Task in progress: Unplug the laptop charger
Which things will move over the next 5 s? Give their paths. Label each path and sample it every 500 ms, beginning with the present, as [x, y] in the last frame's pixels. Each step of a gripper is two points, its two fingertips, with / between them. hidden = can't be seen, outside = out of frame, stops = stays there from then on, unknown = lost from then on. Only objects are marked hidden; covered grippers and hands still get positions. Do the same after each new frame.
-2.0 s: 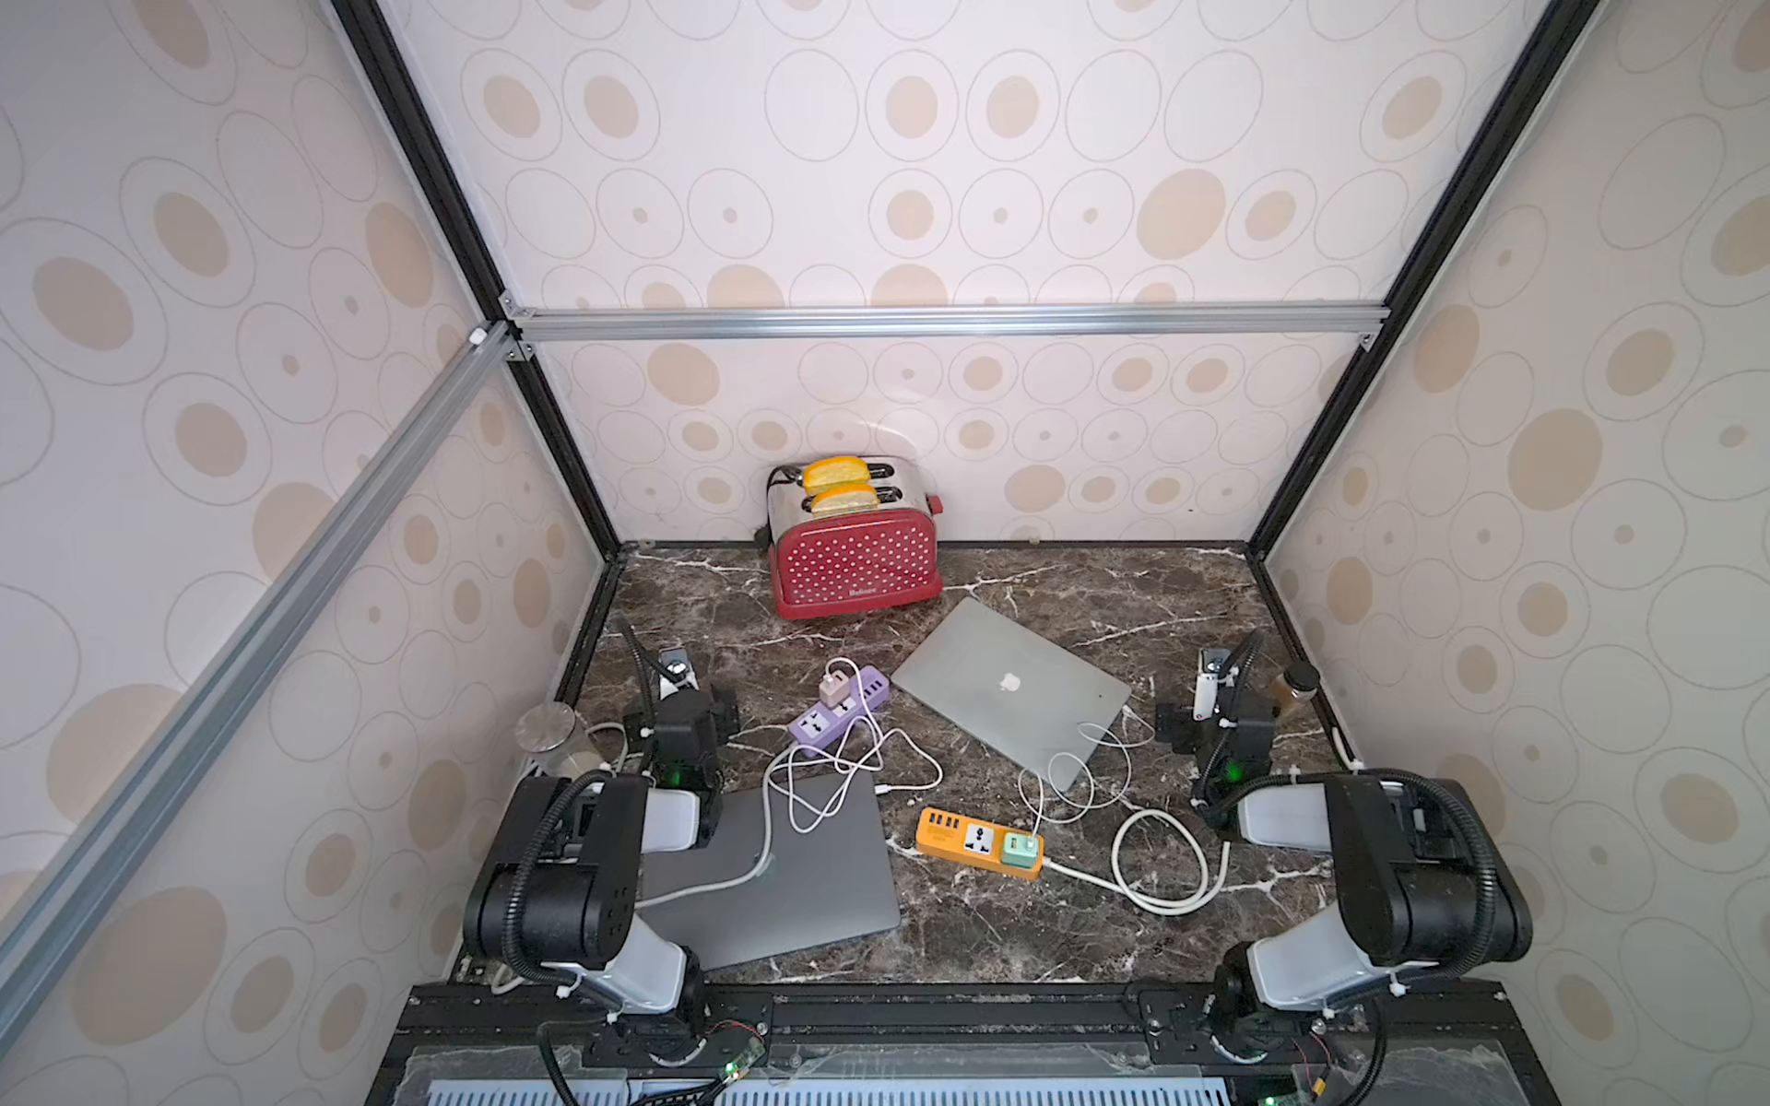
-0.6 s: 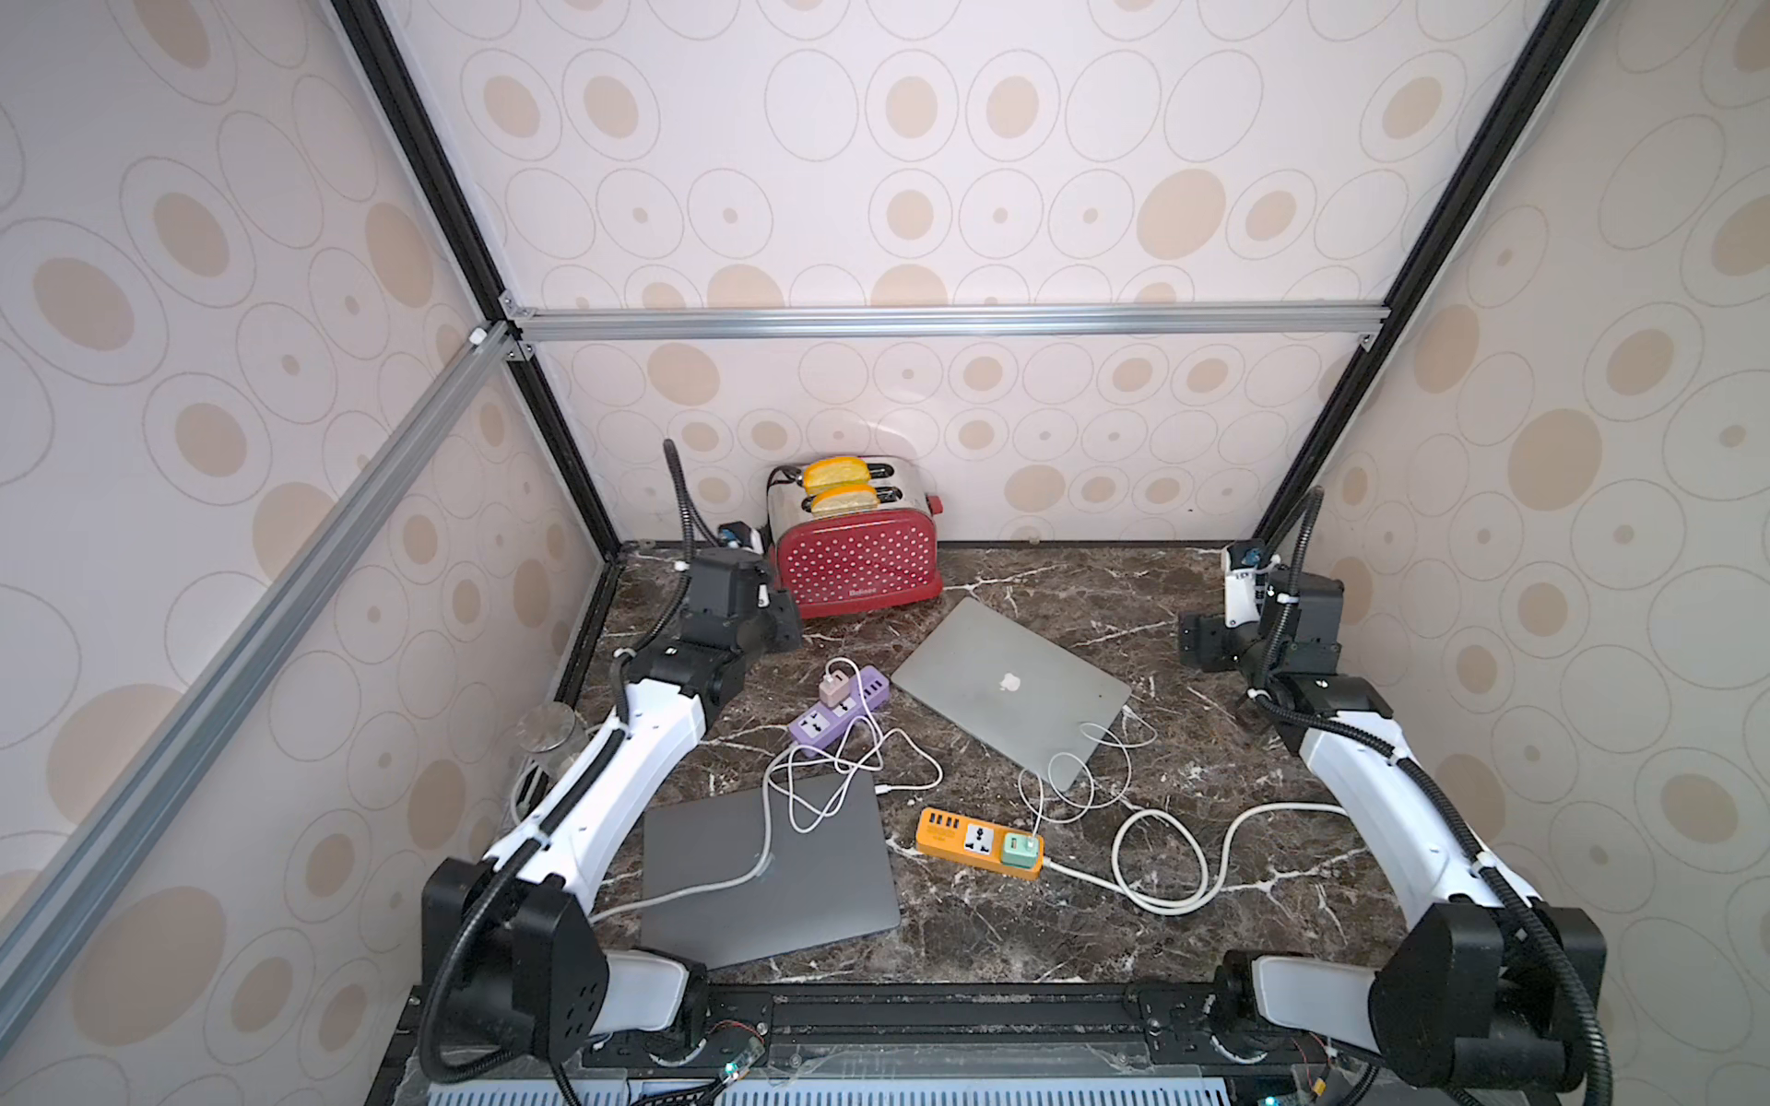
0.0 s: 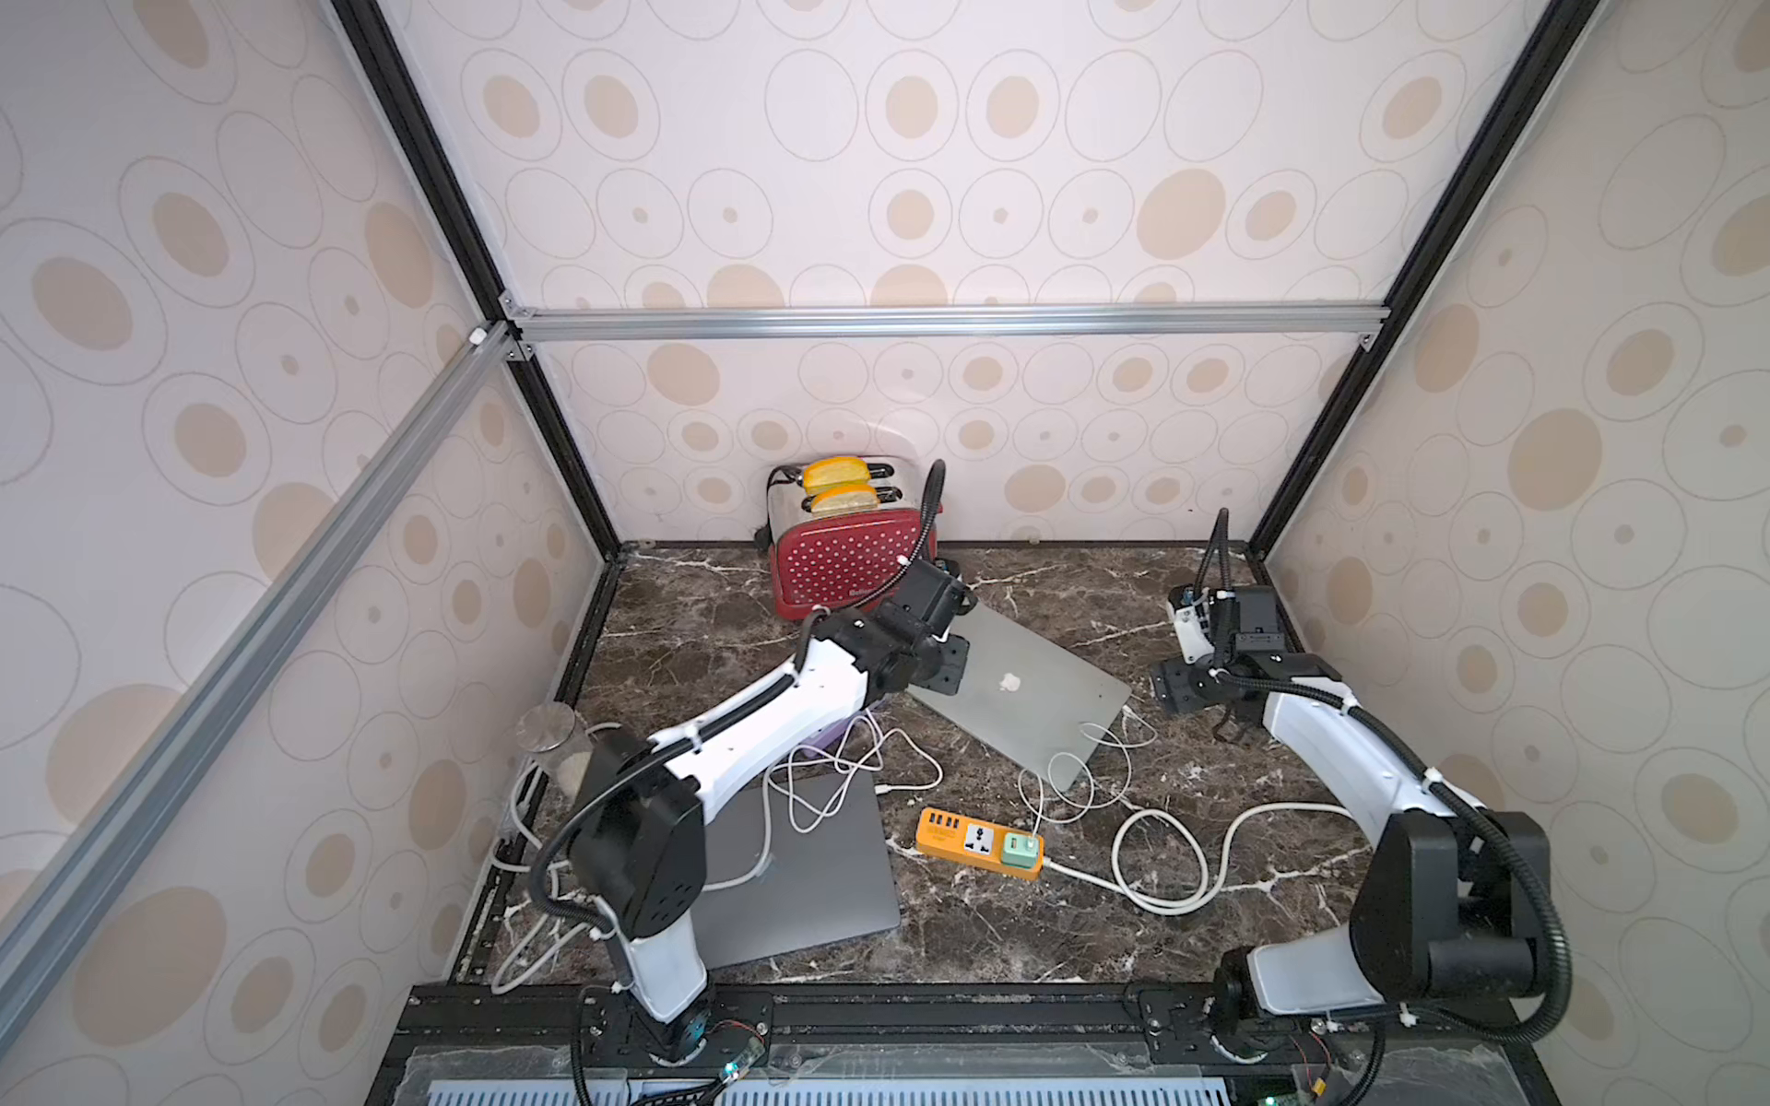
thin white charging cable: [1079, 769] [1079, 769] [1079, 769] [1079, 769] [1079, 769] [1079, 769] [1083, 770] [1098, 774] [1111, 777] stops
robot's left gripper: [926, 651]/[952, 658] [946, 684]/[969, 692] [946, 695]/[969, 703] [947, 713]/[970, 720] [948, 718]/[971, 724] [948, 719]/[972, 725] [949, 719]/[973, 725] [950, 719]/[973, 726] [951, 720]/[975, 726] [950, 703]/[977, 710] [949, 802]/[977, 815]
robot's right gripper: [1160, 684]/[1218, 668] [1159, 691]/[1199, 676] [1138, 699]/[1165, 685] [1129, 711]/[1150, 699] [1124, 723]/[1142, 711] [1124, 718]/[1138, 708] [1126, 715]/[1134, 709] [1130, 716]/[1134, 713] [1175, 739]/[1181, 735] [1181, 740]/[1209, 727] [1156, 698]/[1194, 687]

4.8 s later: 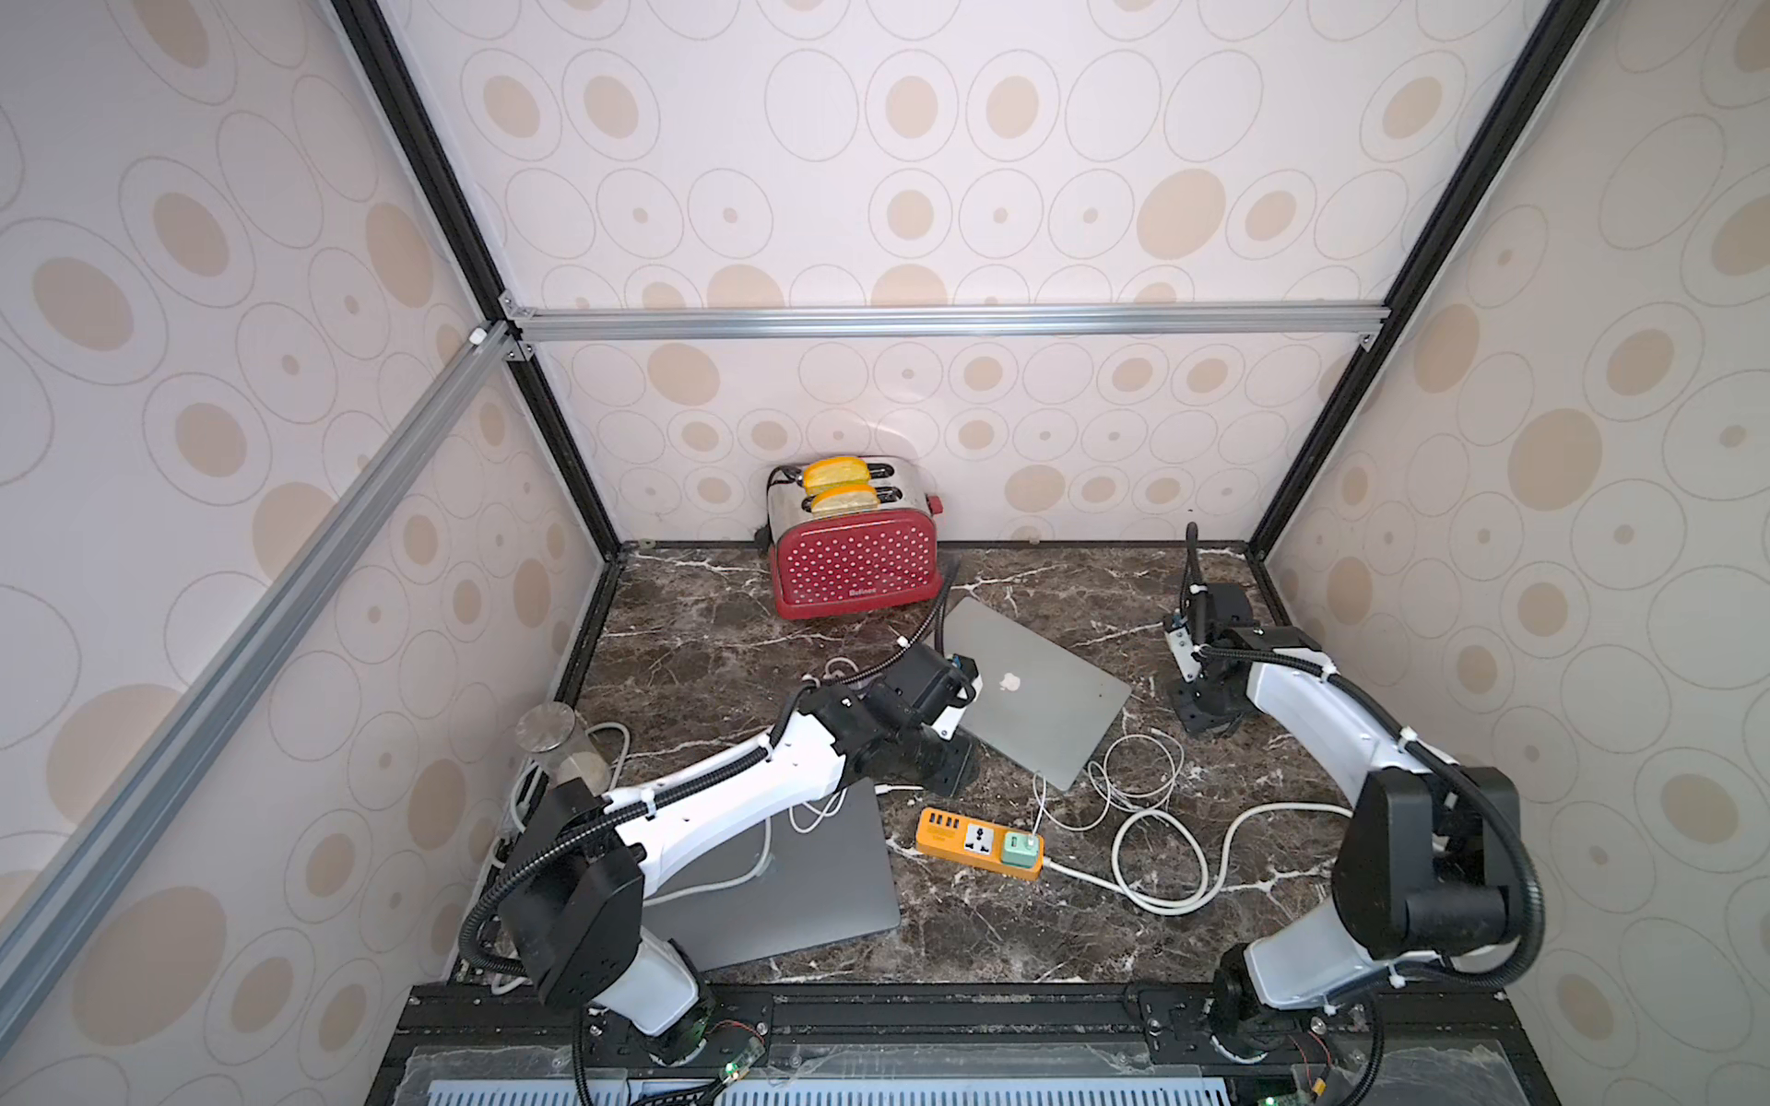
robot's left gripper: [951, 764]/[978, 776] [967, 813]/[994, 824] [977, 830]/[1002, 838] [990, 827]/[1014, 835] stops
robot's right gripper: [1190, 718]/[1225, 705] [1079, 763]/[1113, 751] [1061, 809]/[1095, 798] [1033, 831]/[1066, 817] [1030, 831]/[1060, 819] [1024, 835]/[1046, 826] stops

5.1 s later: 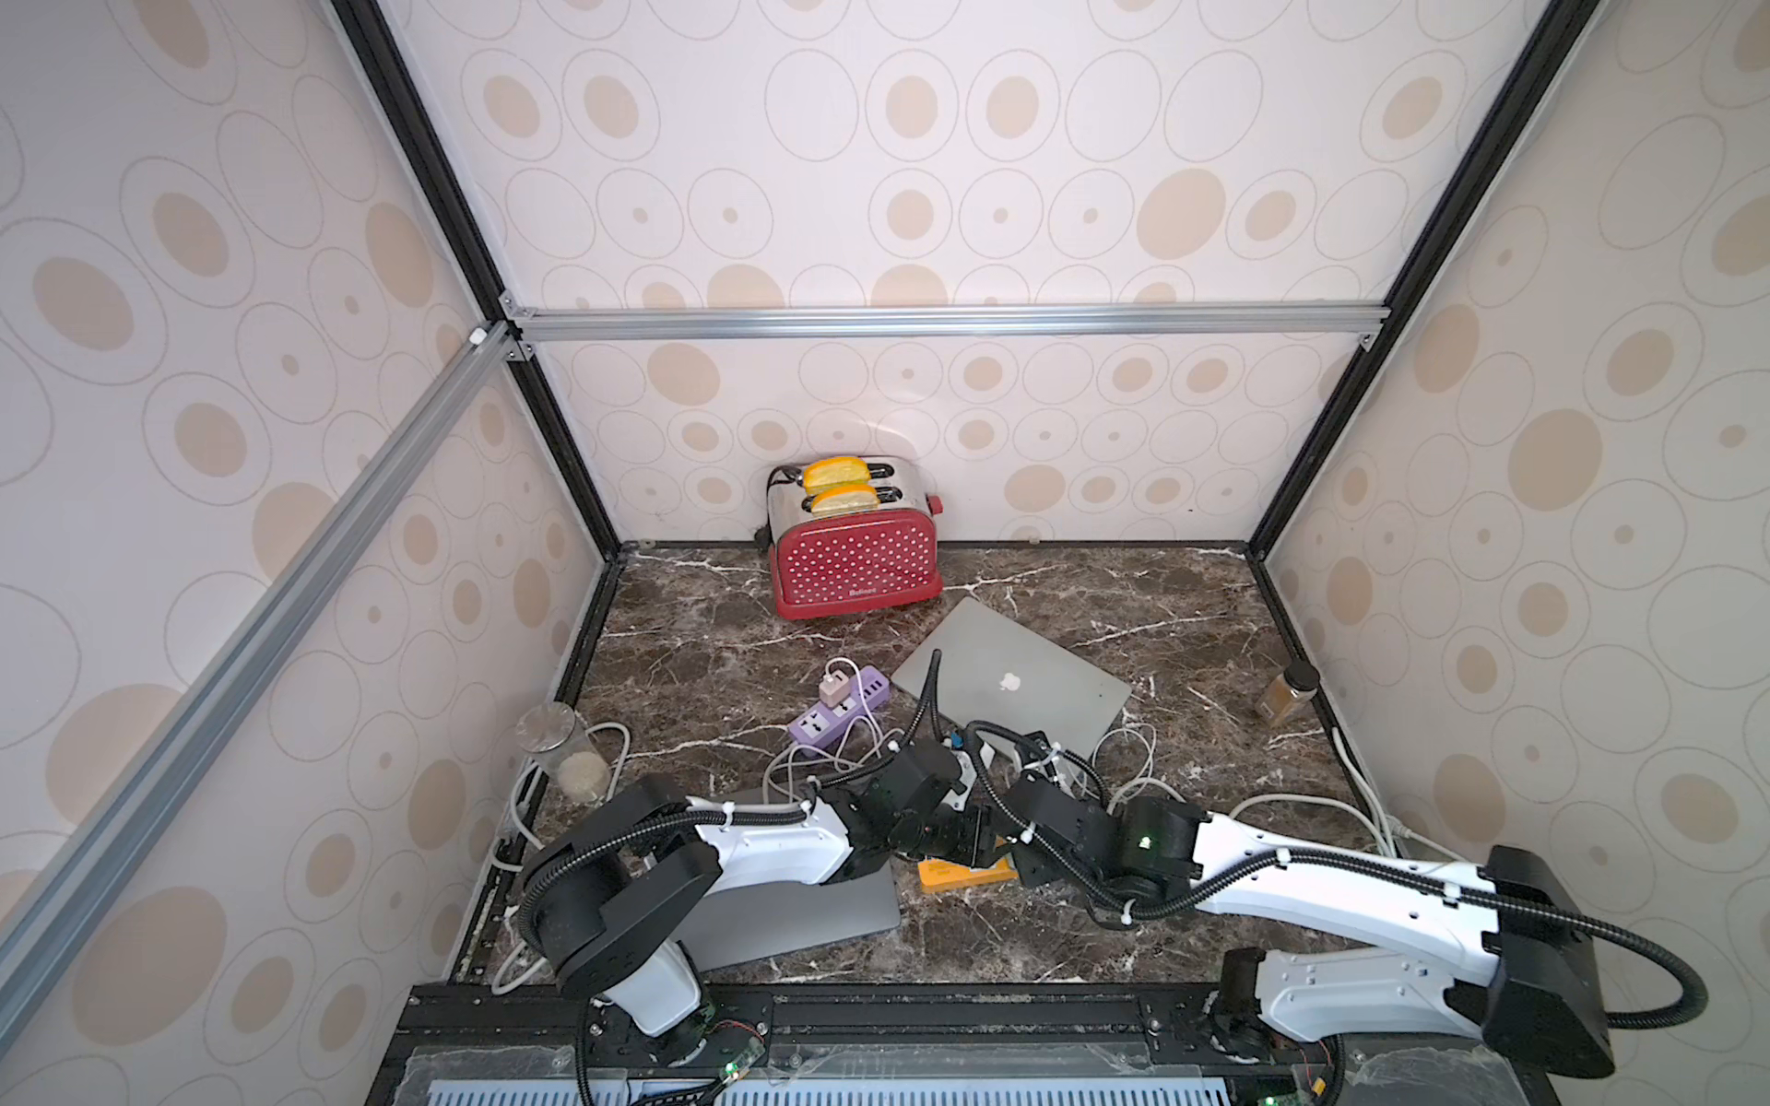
thin white charging cable: [1103, 766] [1109, 769] [1136, 735] [1192, 672] [1203, 694] [1203, 702] [1210, 715] stops
robot's left gripper: [992, 841]/[1016, 846] [992, 839]/[1017, 845] [997, 820]/[1031, 835] [979, 768]/[1017, 788] [943, 770]/[981, 787] [939, 792]/[976, 806] [932, 811]/[967, 823] [926, 855]/[960, 866] stops
robot's right gripper: [1029, 824]/[1035, 823] [1046, 807]/[1052, 805] [1139, 723]/[1145, 722] [1218, 648]/[1224, 648] [1200, 680]/[1205, 681] [1200, 710]/[1221, 716] [1210, 703]/[1263, 716] [1090, 788]/[1139, 783] [1026, 836]/[1075, 816] [1022, 840]/[1068, 824] [1018, 847]/[1058, 833]

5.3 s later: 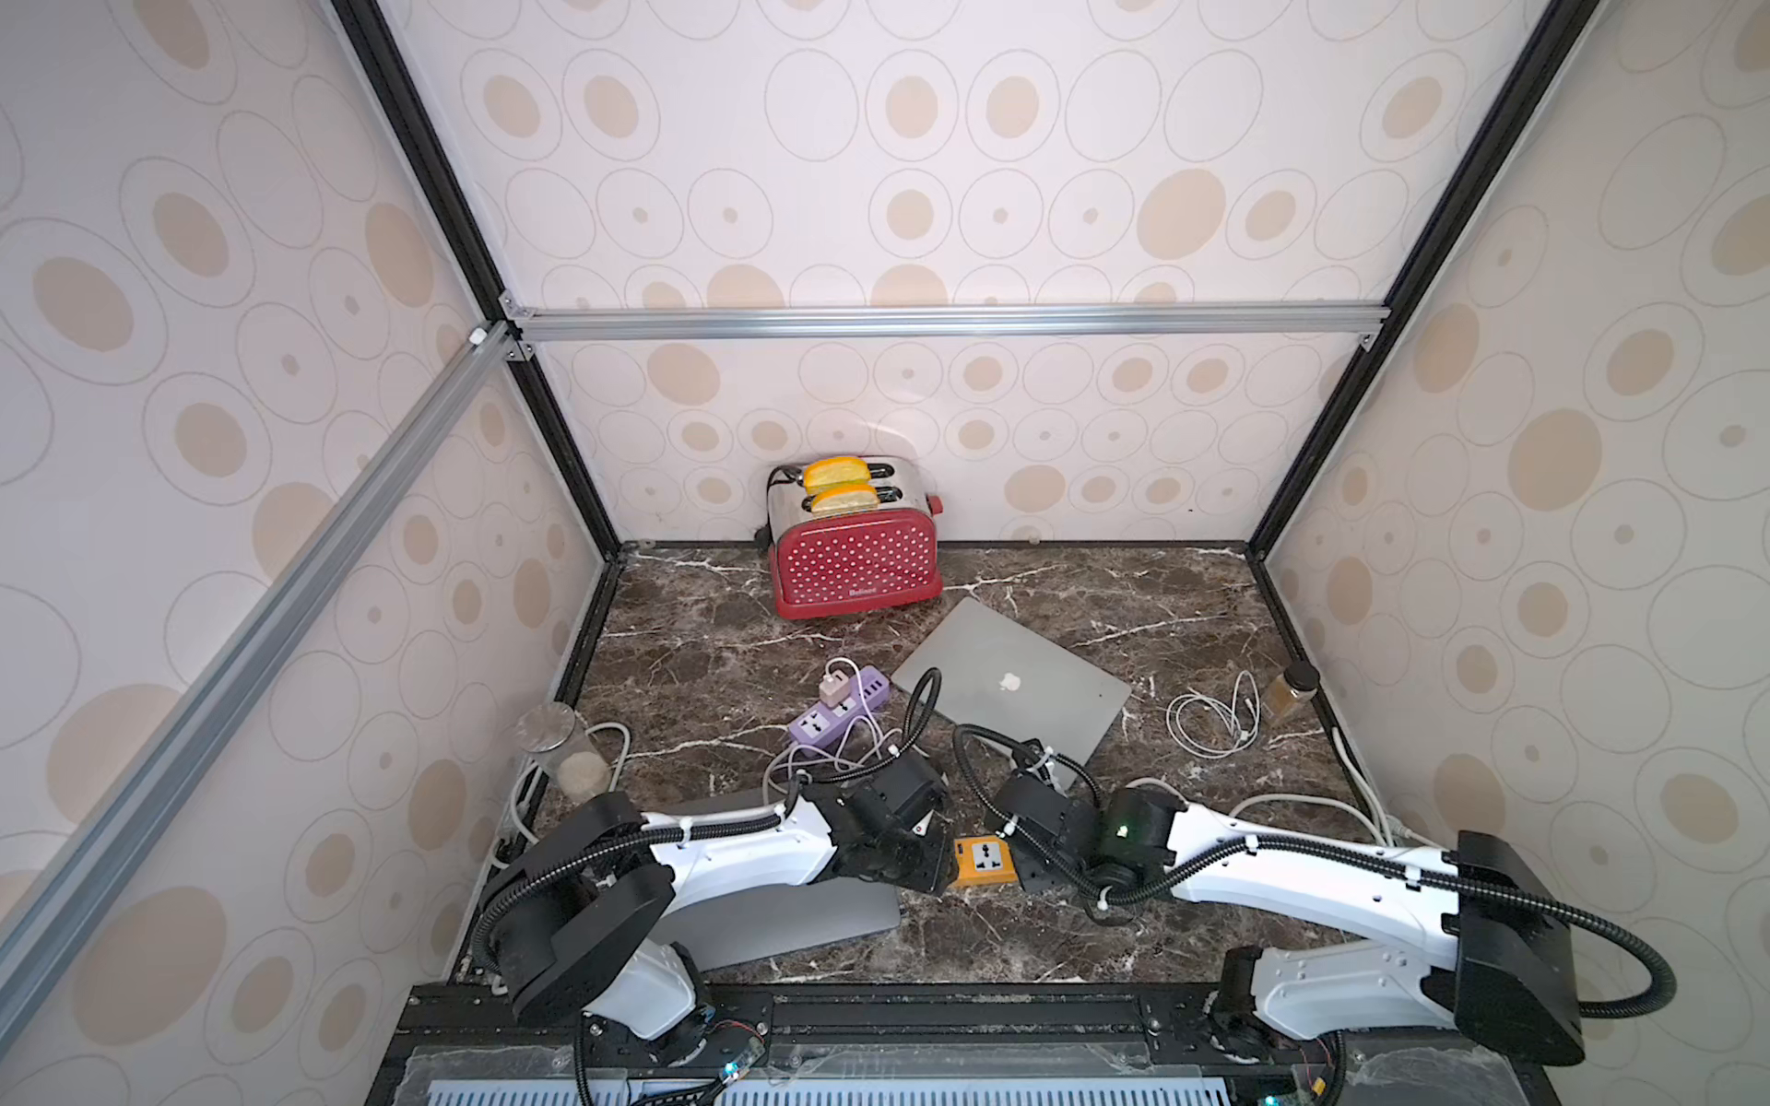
green charger plug: hidden hidden hidden hidden hidden hidden hidden hidden [1155, 745] [1164, 749] [1214, 786]
robot's left gripper: [921, 867]/[955, 875] [923, 867]/[956, 875] [923, 867]/[956, 875] [926, 868]/[959, 875] [931, 865]/[964, 872] [932, 863]/[966, 870] [928, 855]/[964, 865] [922, 819]/[961, 833] [901, 797]/[941, 810] [908, 773]/[948, 787] [895, 749]/[935, 763]
robot's right gripper: [1019, 844]/[1058, 832] [1018, 847]/[1053, 838] [1019, 845]/[1050, 837] [1026, 847]/[1057, 839] [1029, 838]/[1060, 829] [1035, 818]/[1067, 811] [1109, 763]/[1142, 762] [1144, 753]/[1175, 756] [1146, 732]/[1175, 736] stops

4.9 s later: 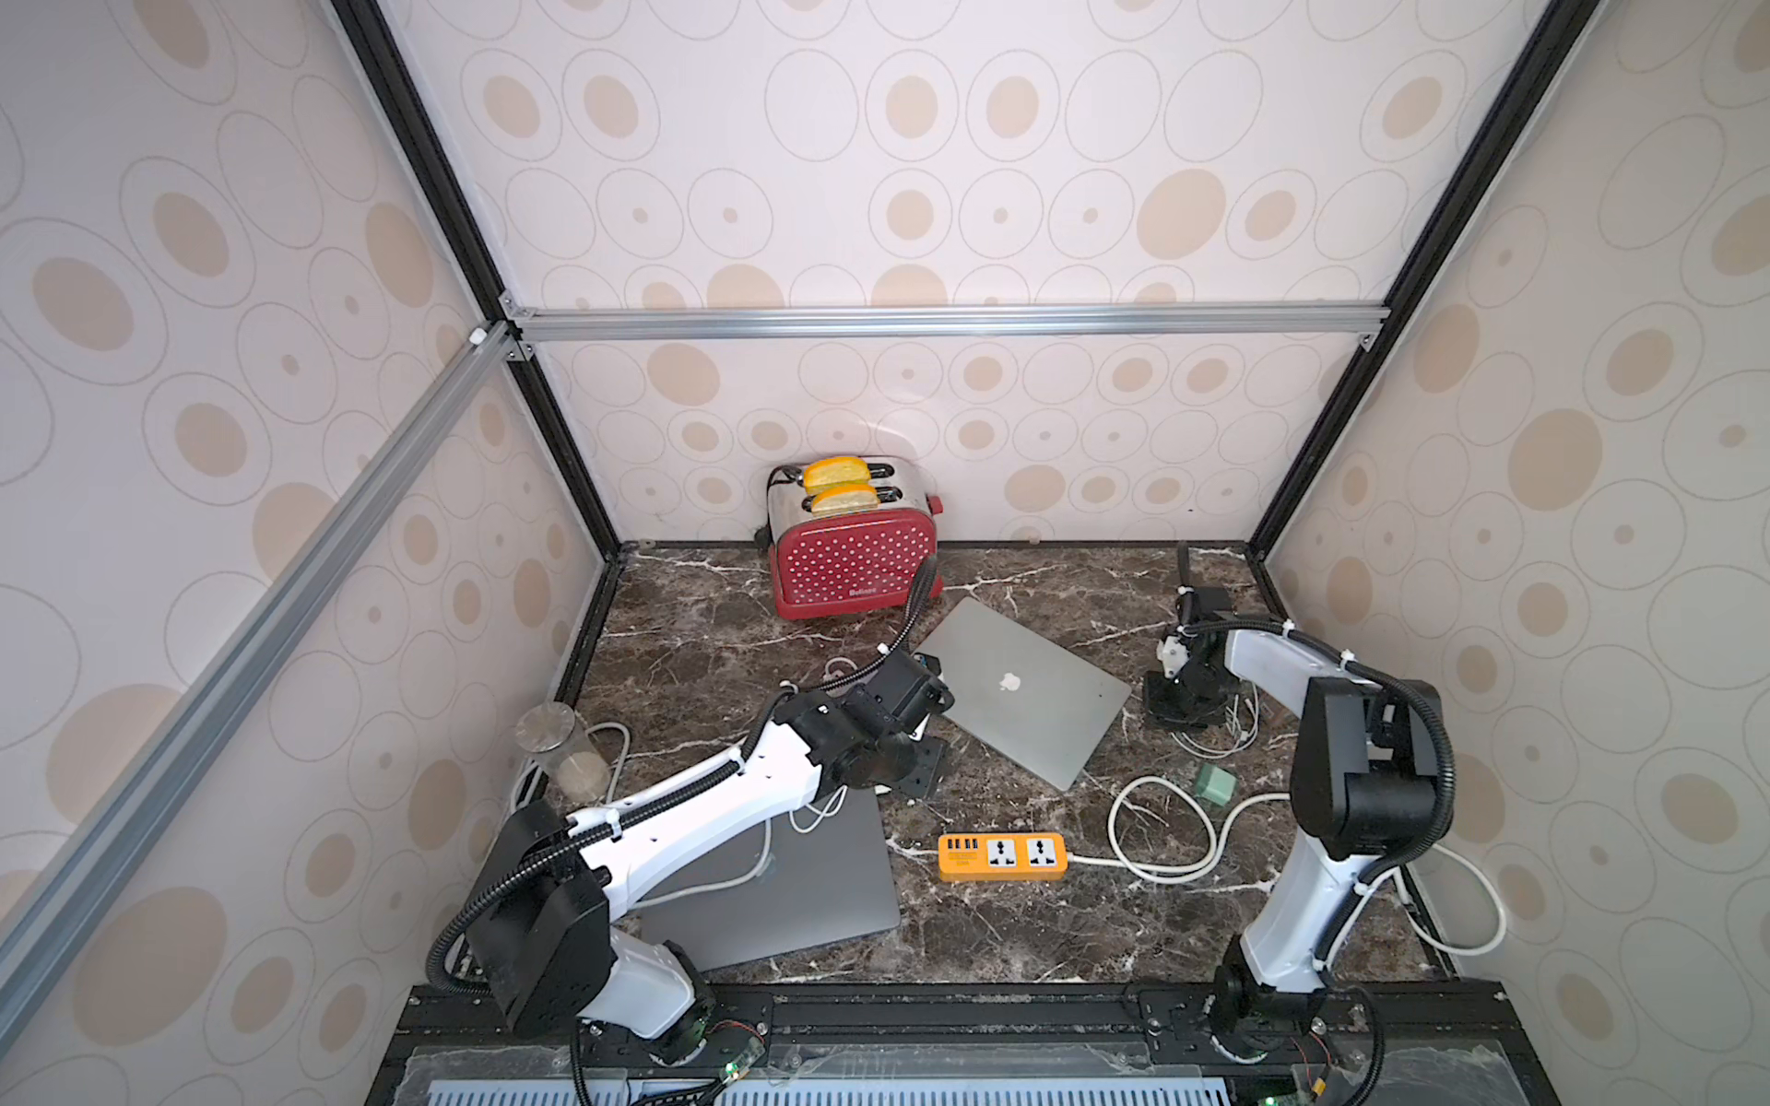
robot's left gripper: [900, 753]/[940, 768] [858, 731]/[899, 740] [799, 804]/[838, 805] [789, 862]/[821, 858] stops
robot's right gripper: [1148, 727]/[1167, 730] [1130, 704]/[1165, 709] [975, 722]/[1004, 696] [907, 774]/[921, 740] [889, 797]/[897, 767] [886, 803]/[891, 776] [887, 802]/[889, 786] [889, 797]/[889, 786] [895, 795]/[896, 785] [893, 806]/[894, 773] [885, 799]/[885, 785]

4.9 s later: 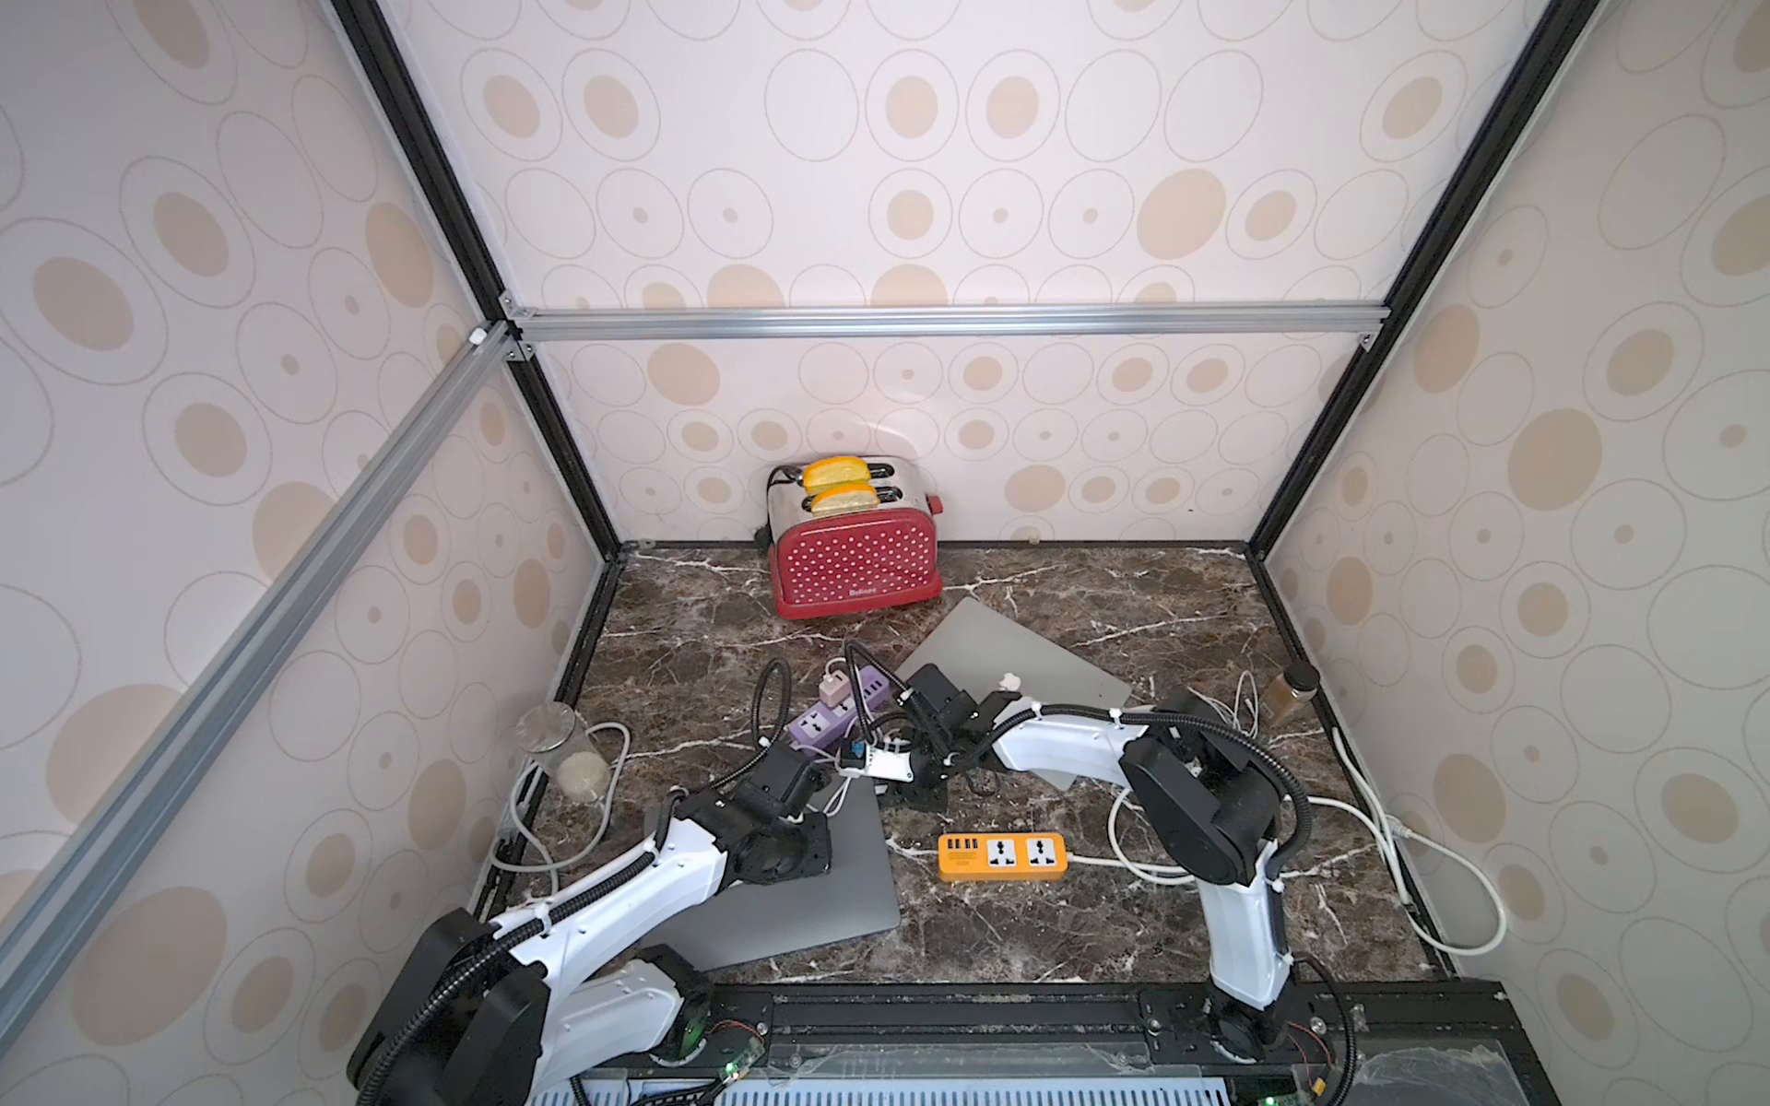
robot's left gripper: [798, 859]/[828, 853] [798, 859]/[828, 854] [798, 860]/[829, 854] [798, 859]/[830, 852] [790, 827]/[825, 824] [767, 762]/[805, 755] [773, 721]/[802, 706] [792, 697]/[816, 680] [779, 708]/[804, 690] stops
robot's right gripper: [886, 804]/[886, 785] [885, 795]/[885, 787] [888, 792]/[887, 784] [909, 785]/[909, 778] [918, 791]/[922, 754] [895, 700]/[914, 656] [842, 653]/[867, 612] [823, 663]/[850, 618] [826, 693]/[850, 660] [824, 698]/[848, 668] [809, 668]/[832, 640]

